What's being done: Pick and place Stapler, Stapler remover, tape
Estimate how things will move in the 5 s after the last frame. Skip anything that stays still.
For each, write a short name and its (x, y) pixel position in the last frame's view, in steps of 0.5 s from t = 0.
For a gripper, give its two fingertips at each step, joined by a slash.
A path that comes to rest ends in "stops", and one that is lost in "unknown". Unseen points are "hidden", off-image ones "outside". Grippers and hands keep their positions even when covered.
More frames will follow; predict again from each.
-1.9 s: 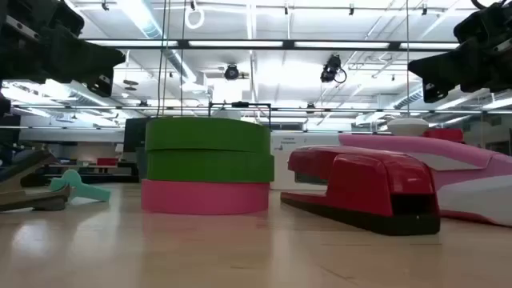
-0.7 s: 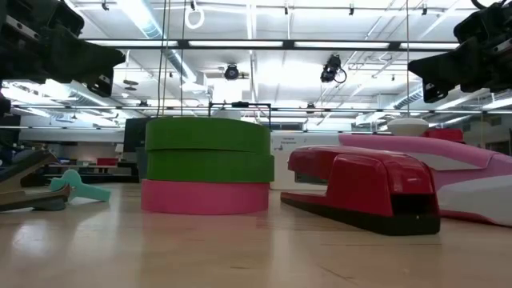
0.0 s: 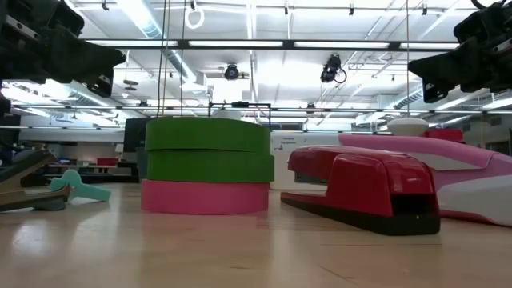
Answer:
robot's right gripper: (408, 69)/(408, 69) (408, 69)/(408, 69) (408, 69)/(408, 69) (408, 69)/(408, 69) (408, 69)/(408, 69) (408, 69)/(408, 69) (408, 67)/(408, 67) (402, 47)/(402, 47) outside outside outside

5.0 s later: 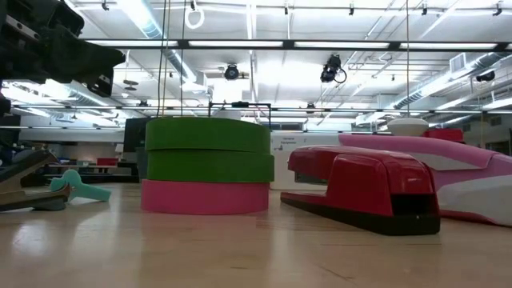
robot's right gripper: outside outside outside outside outside (339, 30)/(339, 30) (343, 30)/(343, 30) (364, 31)/(363, 31) (395, 85)/(396, 89) (415, 78)/(417, 96) (427, 118)/(427, 134)

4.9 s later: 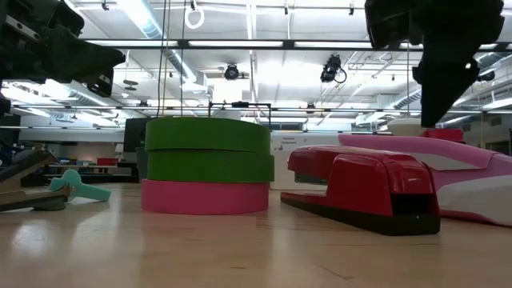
pink and white stapler: (438, 178) (439, 178) (441, 177) (443, 176) (443, 175) (424, 138) (342, 94) (311, 90) (306, 107) (301, 123) (299, 141)
robot's right gripper: (426, 108)/(426, 127) (415, 151)/(419, 161) (389, 152)/(400, 160) (392, 165)/(409, 171) (394, 165)/(405, 170) (370, 125)/(379, 132) (304, 62)/(310, 70) (298, 83)/(305, 87) (295, 100)/(303, 103) (291, 124)/(300, 126) (290, 144)/(298, 146)

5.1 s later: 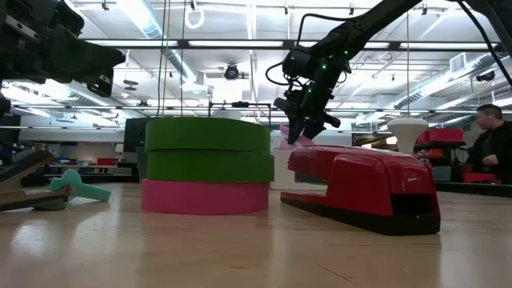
robot's right gripper: (290, 145)/(299, 146) (288, 144)/(299, 148) (281, 114)/(292, 120) (272, 100)/(283, 109) (278, 87)/(287, 98) (282, 62)/(293, 78) (299, 33)/(317, 59) (306, 61)/(328, 84) (305, 71)/(326, 92) (317, 108)/(341, 126) (331, 101)/(356, 119)

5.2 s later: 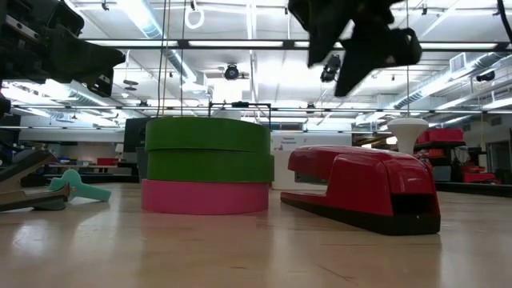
red stapler with black base: (368, 190) (368, 190) (368, 190) (368, 190) (368, 190) (368, 190) (368, 190) (368, 190) (368, 190) (367, 188) (363, 178)
robot's right gripper: (315, 72)/(339, 97) (320, 65)/(342, 88) (313, 75)/(329, 82) (301, 75)/(316, 79) (295, 63)/(313, 72) (291, 68)/(313, 81) (303, 90)/(330, 103) (300, 115)/(334, 127) (307, 150)/(343, 159) (309, 173)/(346, 179) (312, 173)/(337, 178)

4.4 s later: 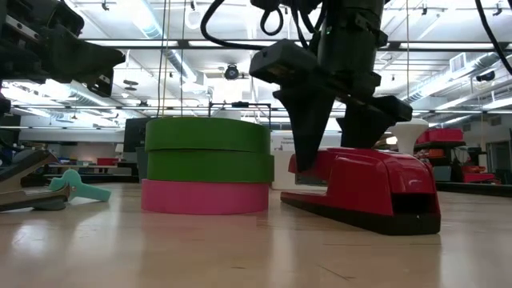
red stapler with black base: (368, 190) (363, 180) (359, 170) (354, 160) (332, 124) (311, 107) (295, 104) (286, 106) (286, 126) (287, 136) (287, 141)
robot's right gripper: (309, 172)/(346, 179) (311, 172)/(337, 178) (313, 171)/(335, 176) (308, 139)/(326, 145) (305, 107)/(320, 112) (297, 90)/(307, 92) (284, 88)/(293, 90) (277, 92)/(287, 93) (277, 111)/(286, 112) (281, 125)/(291, 127) (281, 126)/(291, 128)

